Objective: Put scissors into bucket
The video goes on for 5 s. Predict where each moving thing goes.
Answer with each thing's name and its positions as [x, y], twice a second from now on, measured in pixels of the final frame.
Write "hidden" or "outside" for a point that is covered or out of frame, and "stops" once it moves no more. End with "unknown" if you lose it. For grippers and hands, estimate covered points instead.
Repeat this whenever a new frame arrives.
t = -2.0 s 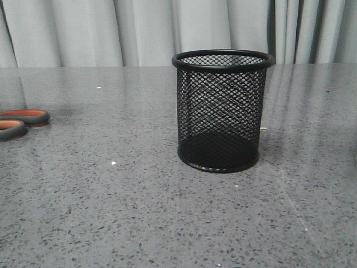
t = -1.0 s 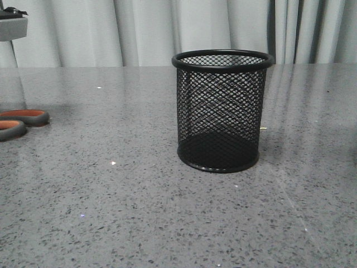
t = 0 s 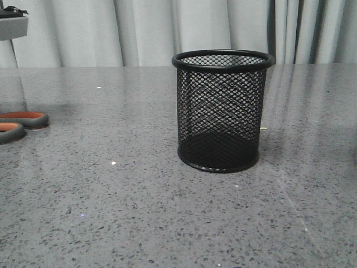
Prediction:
grey and orange scissors: [18, 126] [21, 115] [23, 51] [29, 2] hidden hidden hidden hidden hidden hidden hidden

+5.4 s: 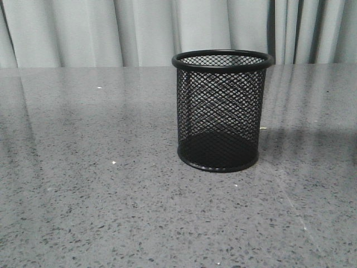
grey and orange scissors: hidden [272, 27] [269, 28] [259, 31] [262, 41] [273, 54] stops

